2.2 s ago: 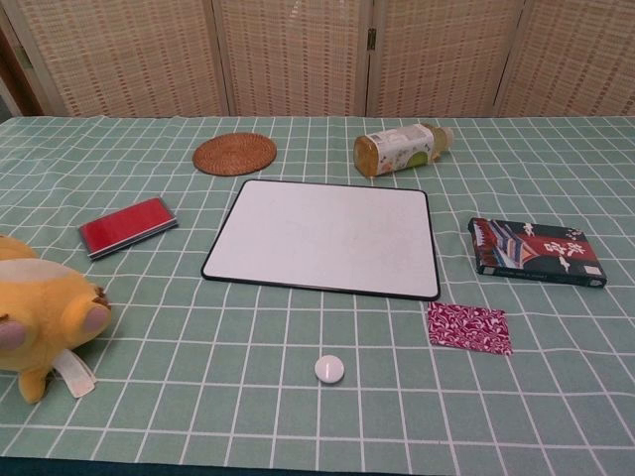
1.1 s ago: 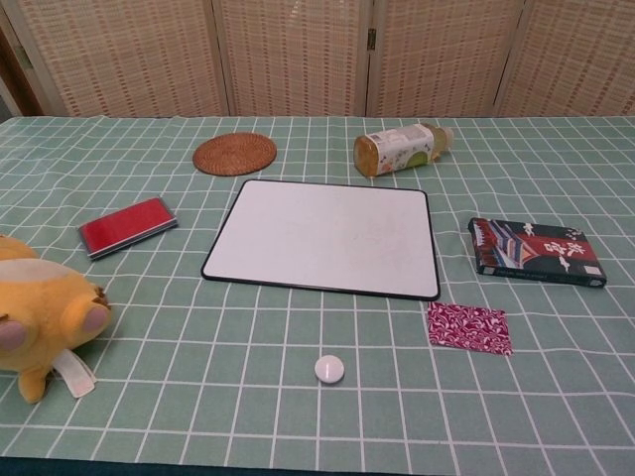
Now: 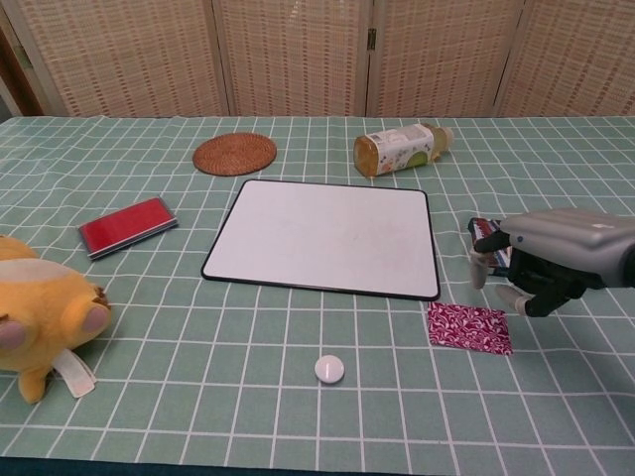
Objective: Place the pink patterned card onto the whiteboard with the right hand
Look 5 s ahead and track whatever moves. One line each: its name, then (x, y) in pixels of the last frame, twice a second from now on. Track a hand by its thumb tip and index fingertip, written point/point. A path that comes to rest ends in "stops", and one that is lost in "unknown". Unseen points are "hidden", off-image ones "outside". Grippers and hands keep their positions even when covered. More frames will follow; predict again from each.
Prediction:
pink patterned card: (468, 327) (467, 330) (465, 336) (457, 348) (457, 349) (458, 350) (458, 350) (455, 345) (443, 308) (402, 245) (364, 235)
right robot hand: (498, 290)/(477, 287) (481, 301)/(462, 301) (466, 317)/(446, 314) (465, 337)/(434, 316) (480, 370)/(435, 321) (479, 374)/(436, 330) (479, 374)/(438, 332) (477, 368)/(438, 326) (463, 328)/(432, 289) (418, 262)/(395, 228) (385, 251)/(357, 209)

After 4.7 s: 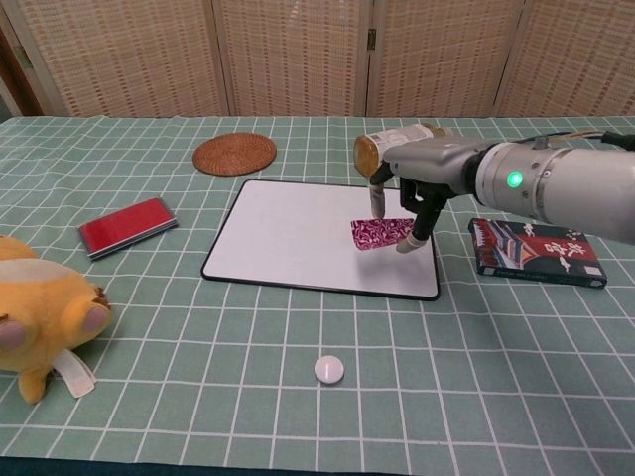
pink patterned card: (385, 233) (350, 237) hidden hidden (350, 237) stops
white round magnet: (329, 369) (329, 369) (329, 369) (329, 369) (329, 369) (329, 368) (328, 366) (335, 324) (357, 237) (356, 225) (357, 232)
right robot hand: (399, 249)/(379, 217) (376, 252)/(342, 204) (349, 304)/(305, 261) (337, 363)/(290, 324) (347, 382)/(303, 349) (350, 386)/(314, 359) (345, 380)/(316, 356) (347, 337)/(324, 315) (365, 249)/(352, 228) (363, 235)/(352, 217) (365, 235)/(349, 215)

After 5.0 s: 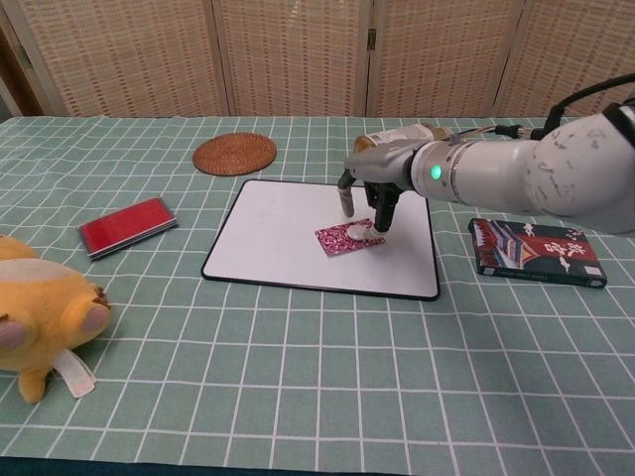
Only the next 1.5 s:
right robot hand: (365, 235)/(349, 215) (392, 212)/(373, 192) (529, 190)/(501, 165) outside

